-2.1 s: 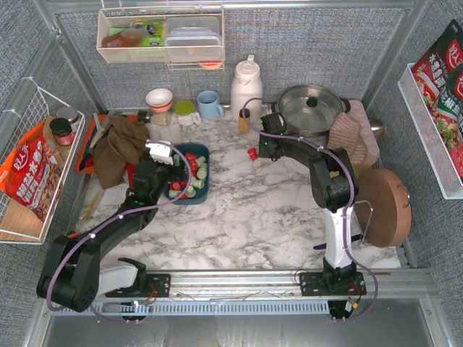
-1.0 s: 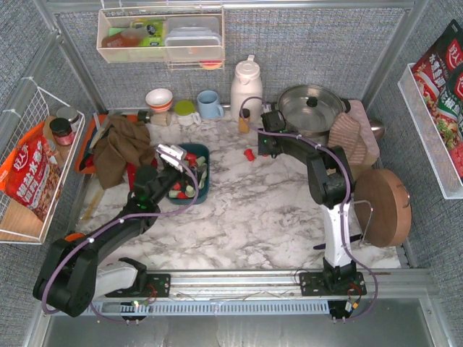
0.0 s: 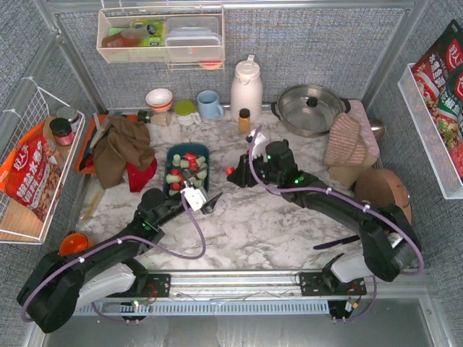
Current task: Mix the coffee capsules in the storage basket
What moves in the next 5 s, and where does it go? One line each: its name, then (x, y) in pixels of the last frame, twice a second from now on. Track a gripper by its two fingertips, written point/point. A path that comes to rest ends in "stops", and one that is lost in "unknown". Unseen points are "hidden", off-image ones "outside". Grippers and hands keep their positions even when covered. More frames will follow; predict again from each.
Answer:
red coffee capsule: (230, 171) (220, 179) (213, 185) hidden hidden hidden (203, 212) stops
robot's left gripper: (208, 168)/(223, 192) (212, 172)/(225, 197) (214, 180)/(221, 192) (204, 166)/(214, 177) (194, 186)/(205, 193) (189, 189)/(207, 196) (188, 177)/(206, 184) (177, 197)/(200, 195) (187, 219)/(203, 209) (199, 207)/(214, 196) (196, 214)/(209, 206)
robot's right gripper: (228, 176)/(232, 174) (213, 192)/(216, 188) (210, 191)/(214, 188) (226, 167)/(236, 162) (247, 156)/(262, 154) (244, 148)/(258, 146) (243, 153)/(257, 150) (240, 165)/(255, 160) (252, 184)/(268, 178) stops

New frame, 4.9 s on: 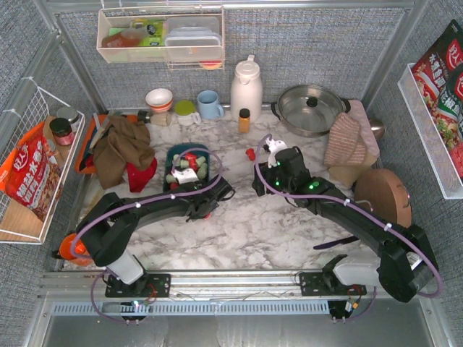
red coffee capsule: (205, 213) hidden hidden hidden hidden (199, 192) hidden (199, 192) (199, 192) (199, 192) hidden
red coffee capsule: (251, 154) (251, 154) (251, 154) (251, 154) (251, 154) (251, 154) (248, 162) (237, 180) (231, 187) (227, 184) (210, 175)
robot's left gripper: (197, 213)/(210, 204) (199, 213)/(207, 208) (212, 186)/(220, 182) (189, 183)/(197, 179) (183, 184)/(202, 177) (175, 184)/(197, 178) (186, 182)/(209, 184) (224, 180)/(241, 200) (232, 176)/(247, 195) (234, 179)/(243, 191) (194, 162)/(207, 167)
robot's right gripper: (253, 184)/(268, 179) (252, 184)/(267, 179) (252, 185)/(267, 179) (248, 180)/(264, 175) (246, 152)/(258, 150) (248, 155)/(254, 154) (251, 164)/(256, 163) (232, 193)/(235, 190) (229, 191)/(232, 189) (227, 192)/(233, 187) (248, 180)/(261, 176)

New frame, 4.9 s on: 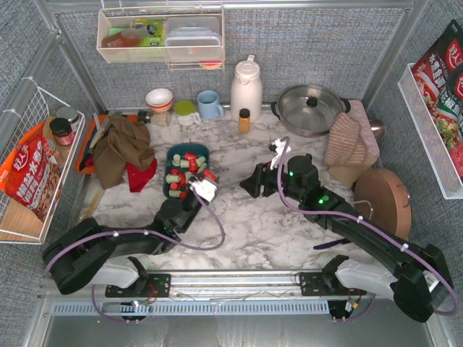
red coffee capsule: (210, 175) hidden hidden (184, 169) stops
robot's left gripper: (207, 168)/(219, 176) (177, 163)/(190, 162) (169, 160)/(191, 156) (159, 166)/(183, 162) (141, 189)/(166, 185) (137, 189)/(161, 183) (141, 181)/(166, 175) (129, 190)/(154, 187) (104, 186)/(128, 173) (112, 173)/(135, 165) (116, 176)/(139, 169)
robot's right gripper: (241, 182)/(251, 177) (255, 179)/(269, 176) (255, 181)/(270, 179) (279, 174)/(305, 175) (307, 178)/(331, 181) (311, 171)/(335, 175) (310, 181)/(333, 184) (307, 175)/(330, 178) stops

